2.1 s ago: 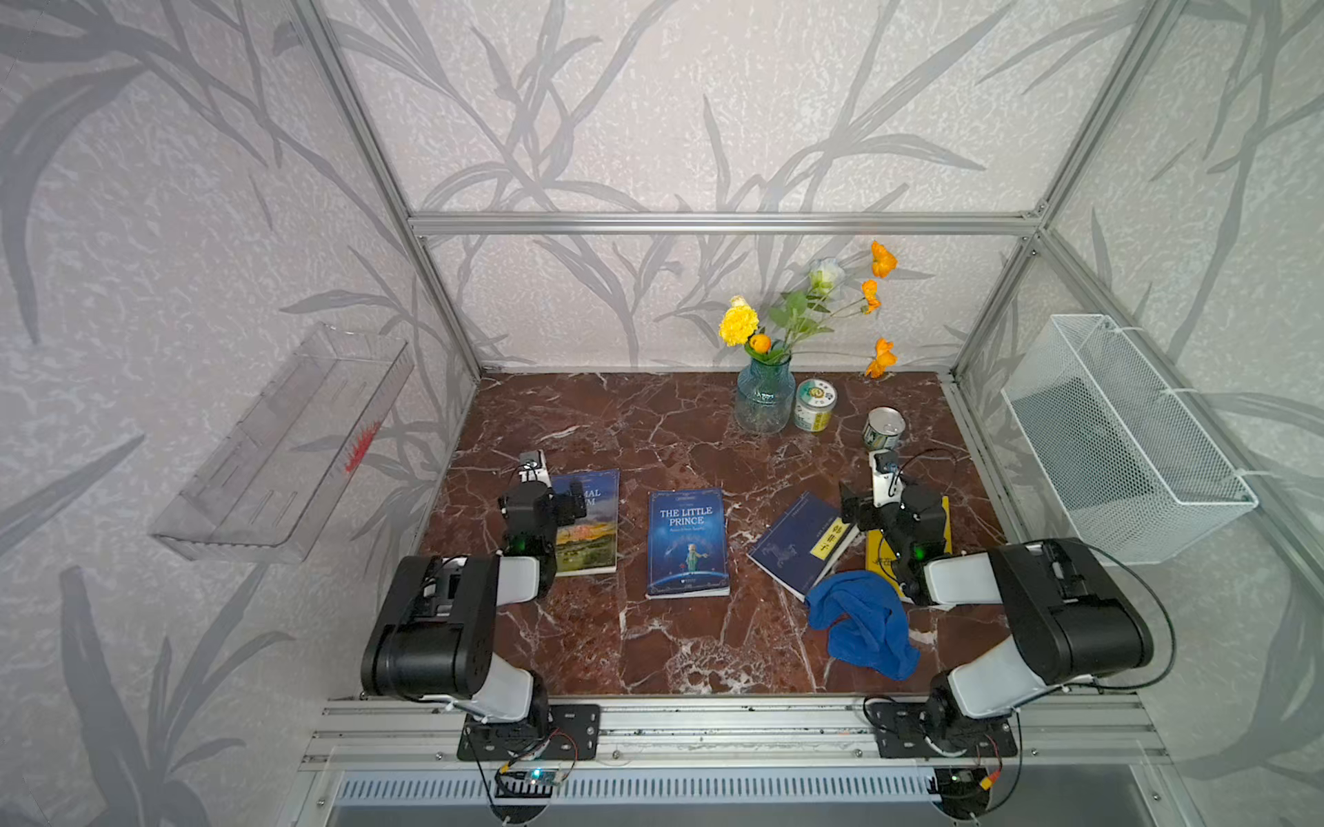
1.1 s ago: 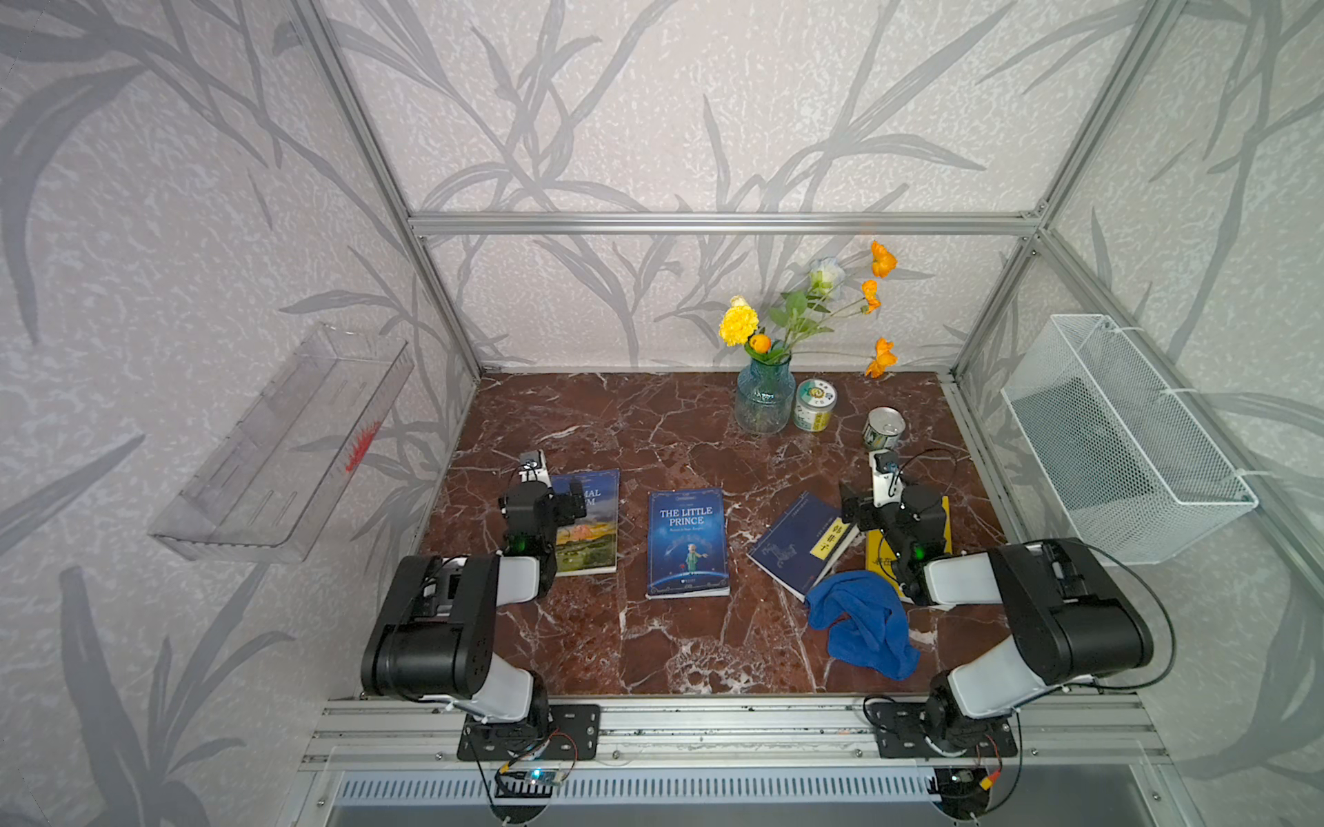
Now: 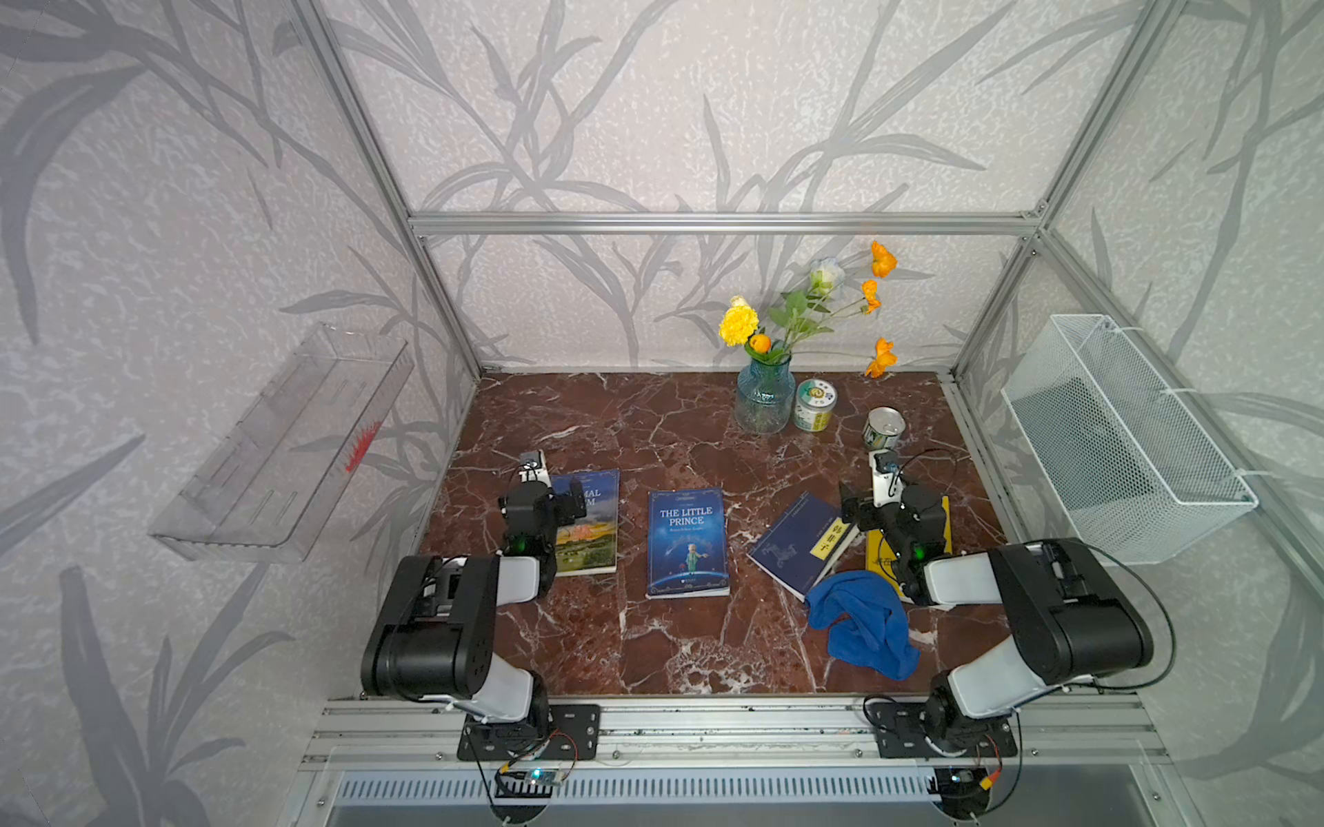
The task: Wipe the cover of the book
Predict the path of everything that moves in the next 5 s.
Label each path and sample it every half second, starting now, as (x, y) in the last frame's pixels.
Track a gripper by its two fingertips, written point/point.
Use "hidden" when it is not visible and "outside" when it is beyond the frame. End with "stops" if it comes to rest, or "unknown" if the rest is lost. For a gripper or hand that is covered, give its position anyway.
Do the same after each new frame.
blue cloth: (863, 620) (863, 620) (863, 620) (863, 620) (854, 626) (803, 567) (751, 508) (734, 502) (744, 516) (730, 524) (699, 546)
robot's left gripper: (522, 488)/(572, 480) (520, 458)/(571, 449) (587, 497)/(626, 480) (558, 532)/(594, 502) (565, 533)/(597, 507) (614, 515)/(643, 502) (624, 523)/(647, 514) (630, 525)/(646, 519) (645, 529)/(660, 524) stops
robot's right gripper: (841, 483)/(889, 474) (837, 476)/(891, 465) (864, 495)/(918, 510) (844, 592)/(884, 599) (852, 609)/(860, 610) (854, 543)/(856, 544) (785, 459)/(788, 459) (747, 485)/(750, 485) (726, 515)/(771, 500) (751, 510)/(753, 510) (709, 519)/(713, 518)

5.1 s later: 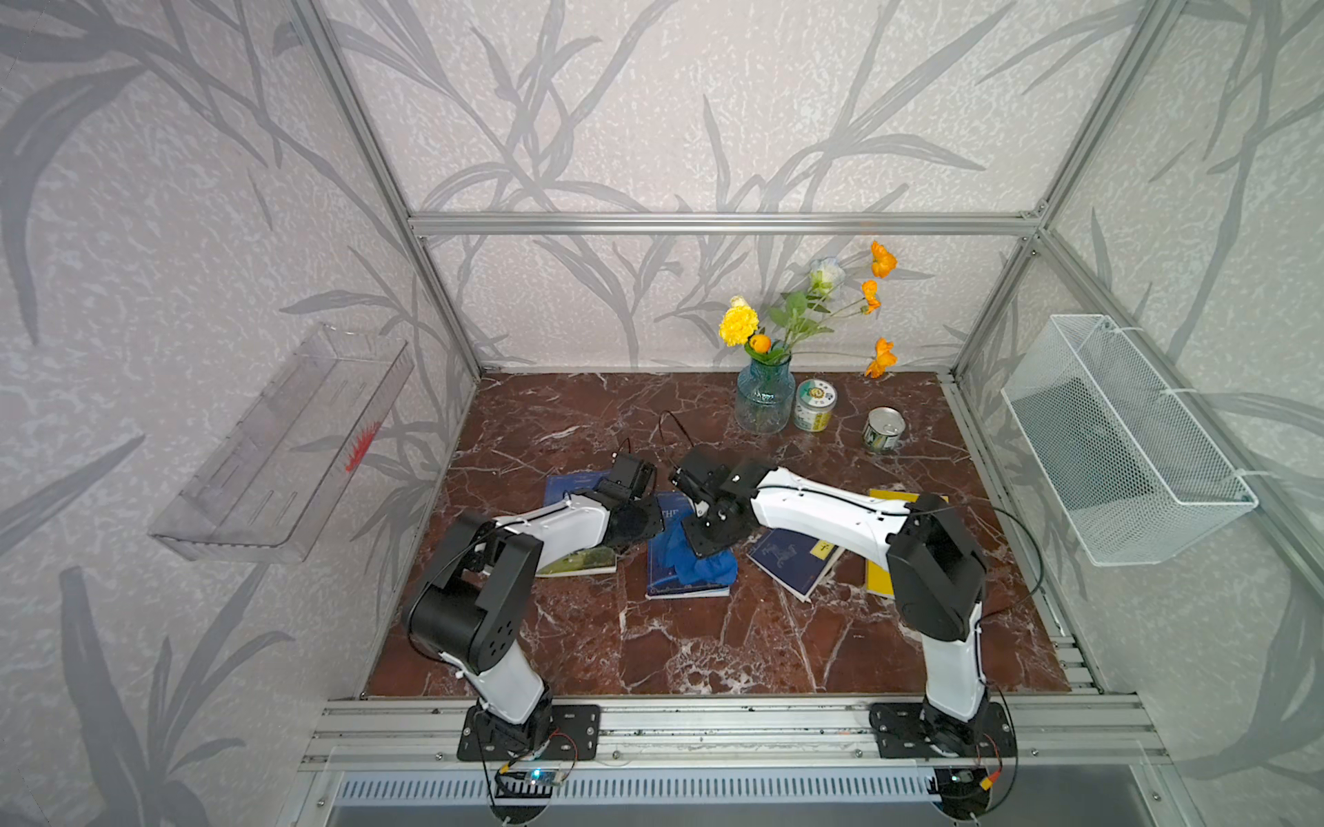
blue cloth: (693, 550) (685, 517) (687, 526) (688, 516) (688, 510) (689, 529) (684, 502) (690, 526) (692, 520) (693, 541) (679, 536)
robot's right gripper: (703, 542)/(706, 541) (695, 524)/(699, 523) (690, 526)/(694, 525) (702, 538)/(706, 537) (698, 515)/(701, 514) (694, 541)/(697, 540) (697, 521)/(700, 521) (705, 532)/(709, 532) (707, 534)/(710, 533) (696, 546)/(700, 546) (678, 555)/(682, 554)

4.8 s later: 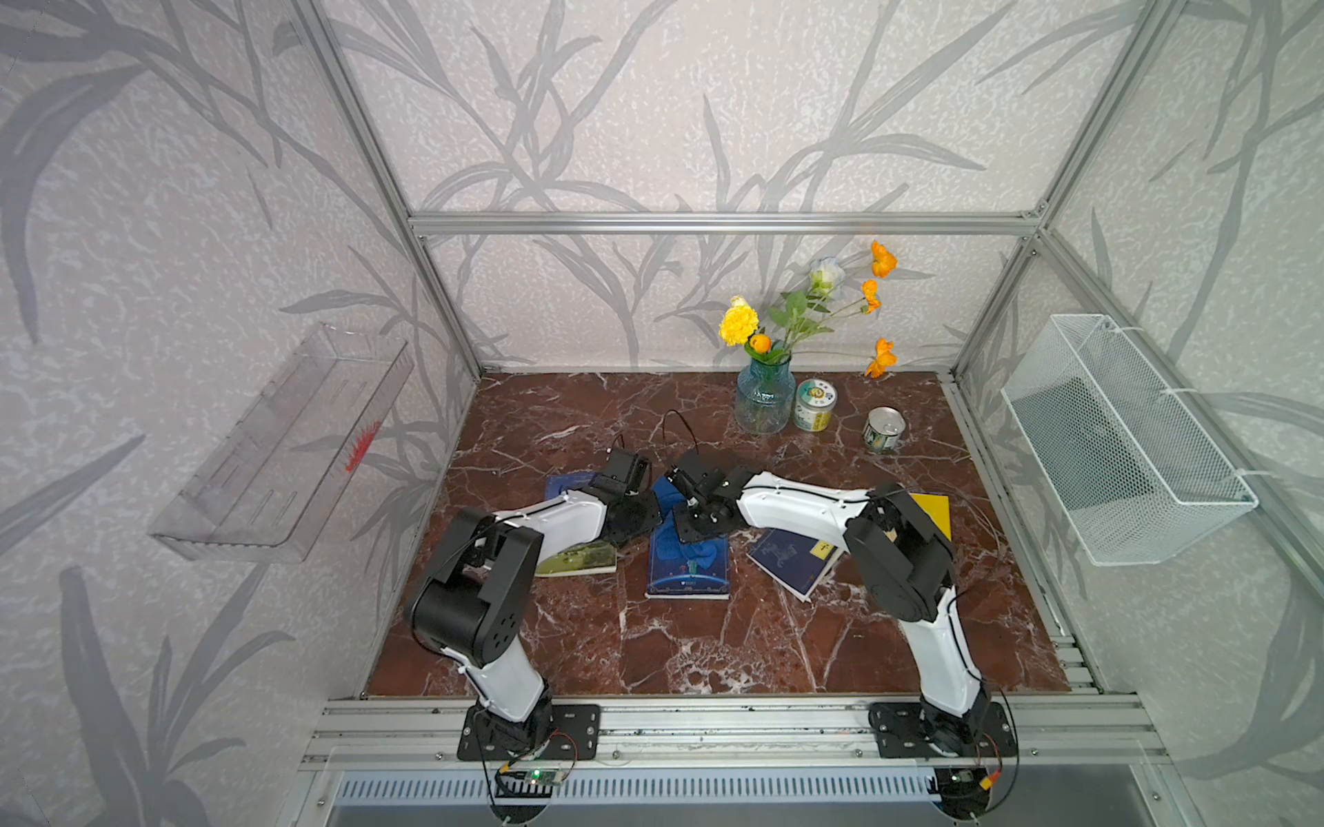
blue cloth: (685, 519) (670, 560) (687, 507) (687, 529) (688, 512) (690, 496) (691, 495) (691, 529) (692, 497) (697, 537) (696, 526)
robot's right gripper: (686, 534)/(690, 533) (669, 565)/(673, 565) (690, 520)/(693, 520) (686, 544)/(690, 543) (699, 494)/(703, 494) (697, 546)/(700, 545) (702, 498)/(705, 498) (697, 548)/(701, 547) (707, 503)/(711, 502) (708, 543)/(712, 543) (712, 503)/(715, 503)

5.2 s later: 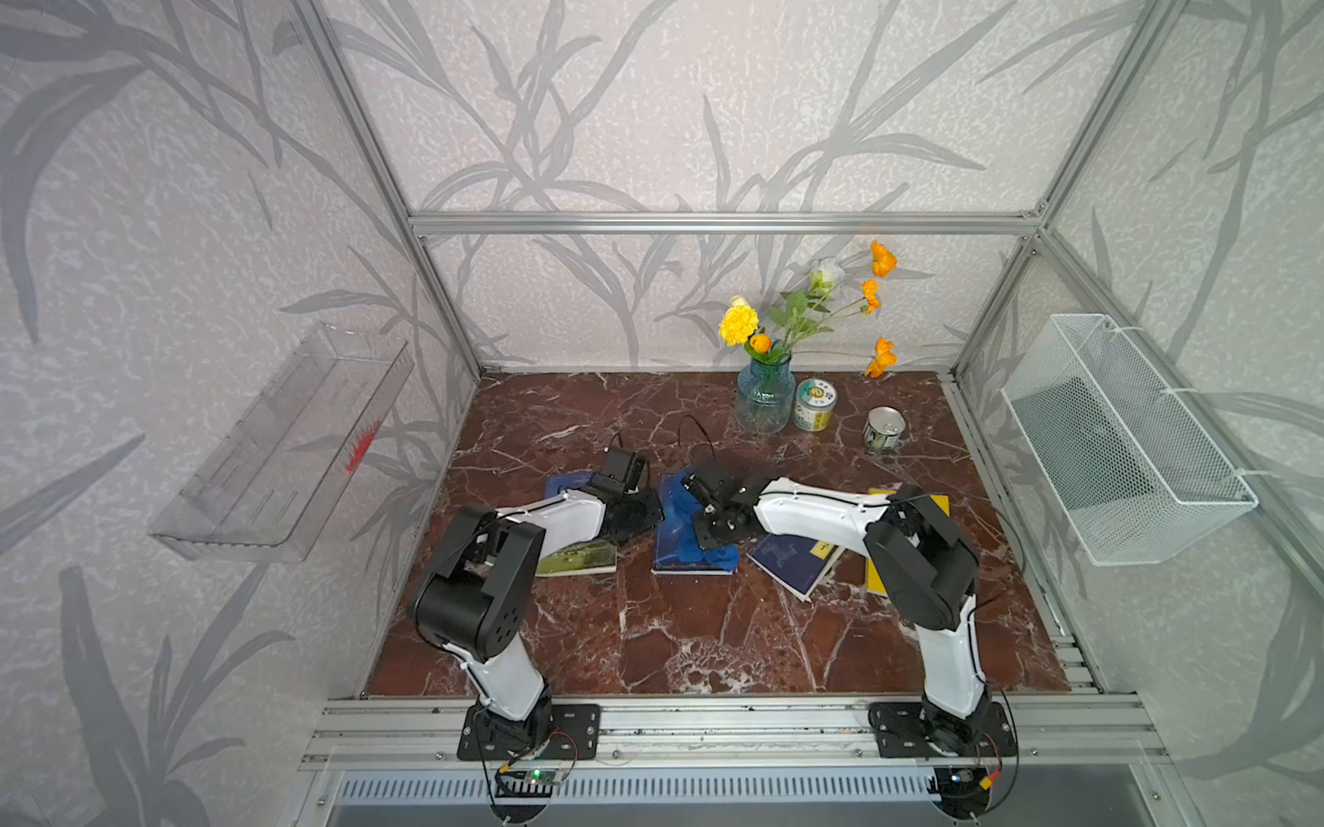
blue cloth: (695, 521) (694, 543) (688, 542) (685, 530) (690, 527) (707, 481) (702, 508) (681, 511) (645, 507) (638, 526) (642, 522)
blue Little Prince book: (695, 521) (694, 524) (693, 525) (693, 525) (698, 516) (719, 476) (718, 500) stops
Animal Farm book: (579, 521) (579, 521) (579, 521) (579, 521) (579, 521) (579, 521) (579, 521) (579, 521) (580, 521) (591, 519) (616, 513)
robot's left gripper: (656, 521)/(657, 520) (656, 521)/(657, 520) (656, 521)/(657, 520) (656, 520)/(657, 520) (656, 521)/(657, 521) (655, 525)/(656, 525) (656, 525)/(657, 524) (595, 505)/(617, 492) (524, 540)/(543, 513) (554, 526)/(568, 508) (574, 525)/(584, 517)
robot's right gripper: (709, 538)/(713, 537) (702, 509)/(706, 509) (687, 551)/(691, 549) (688, 497)/(691, 497) (687, 547)/(690, 546) (713, 496)/(717, 496) (708, 525)/(712, 525) (696, 507)/(700, 507) (632, 506)/(636, 506) (639, 527)/(642, 526) (640, 521)/(643, 520)

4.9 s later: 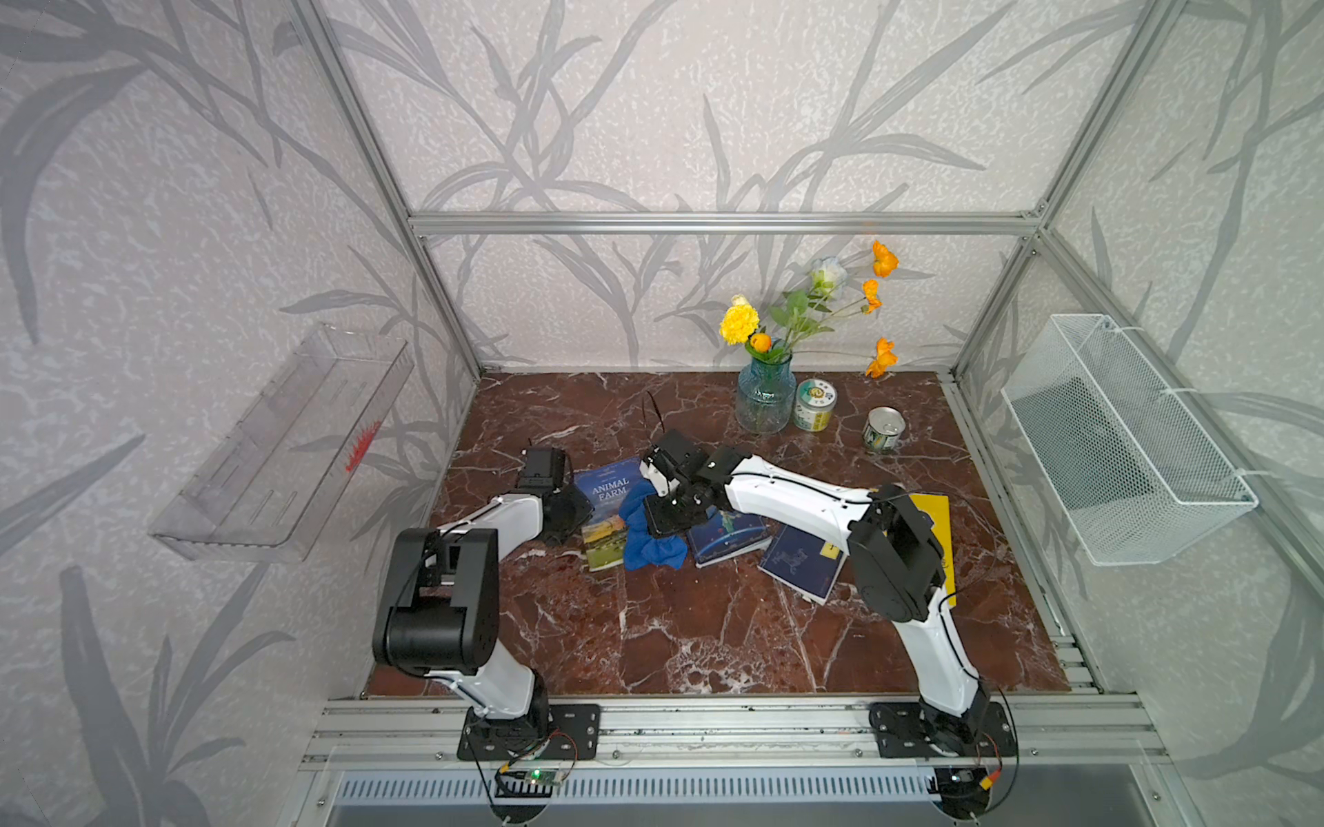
blue cloth: (652, 529) (615, 500) (618, 512) (640, 513) (630, 481) (623, 467) (633, 468) (649, 477) (658, 501) (668, 525) (652, 509)
robot's right gripper: (648, 529)/(652, 528) (617, 505)/(620, 504) (619, 518)/(623, 517) (649, 528)/(653, 527) (635, 505)/(639, 504) (626, 473)/(630, 473) (638, 478)/(644, 477) (652, 483)/(667, 480) (659, 522)/(670, 518) (672, 539)/(681, 535) (646, 531)/(652, 529)

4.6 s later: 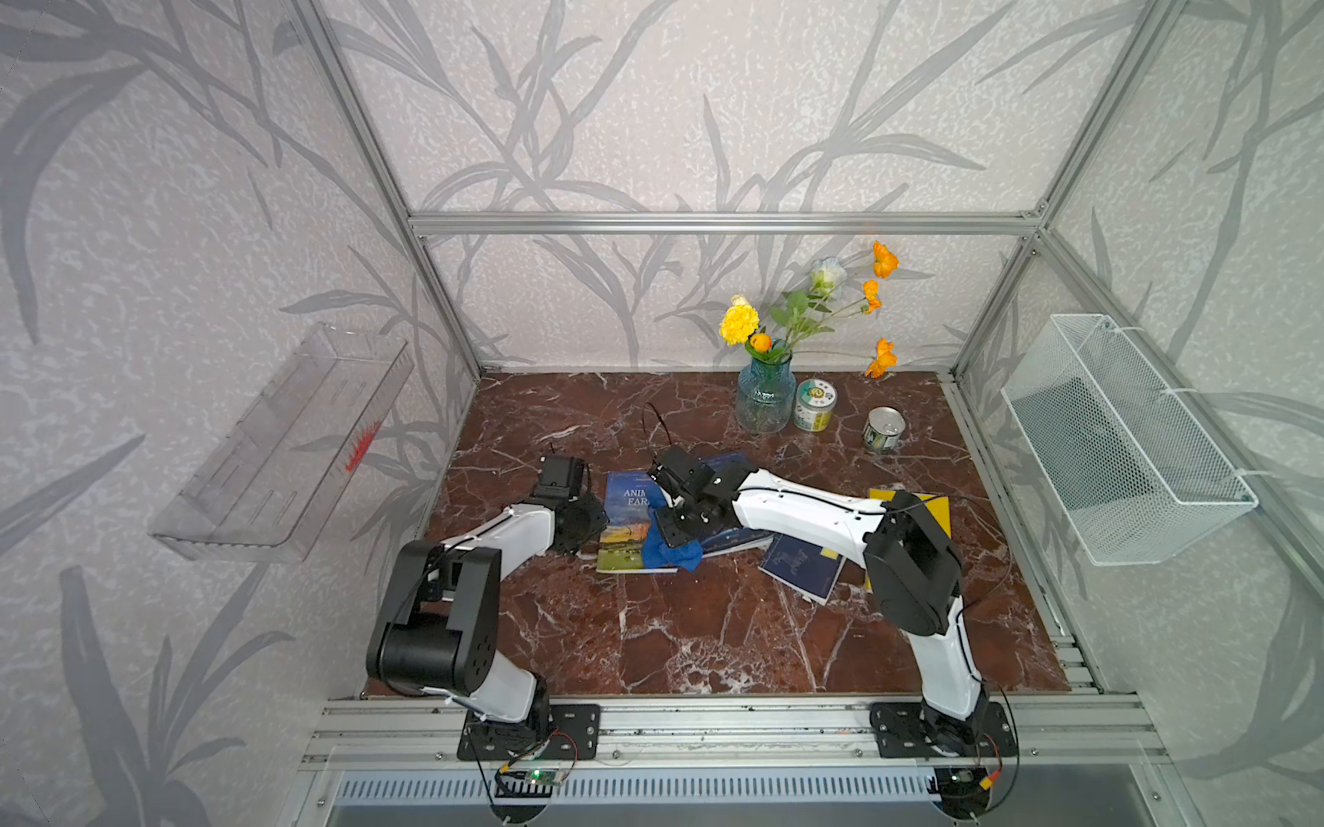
blue cloth: (670, 531) (645, 502) (629, 493) (638, 515) (647, 487) (648, 515) (649, 504) (633, 542) (623, 547) (633, 536) (652, 511)
robot's right gripper: (666, 531)/(674, 527) (641, 523)/(647, 521) (622, 490)/(627, 489) (644, 528)/(649, 527) (648, 494)/(653, 493) (648, 524)/(653, 523) (651, 509)/(656, 508) (630, 554)/(635, 553) (644, 552)/(648, 551) (629, 551)/(634, 550) (655, 524)/(660, 524)

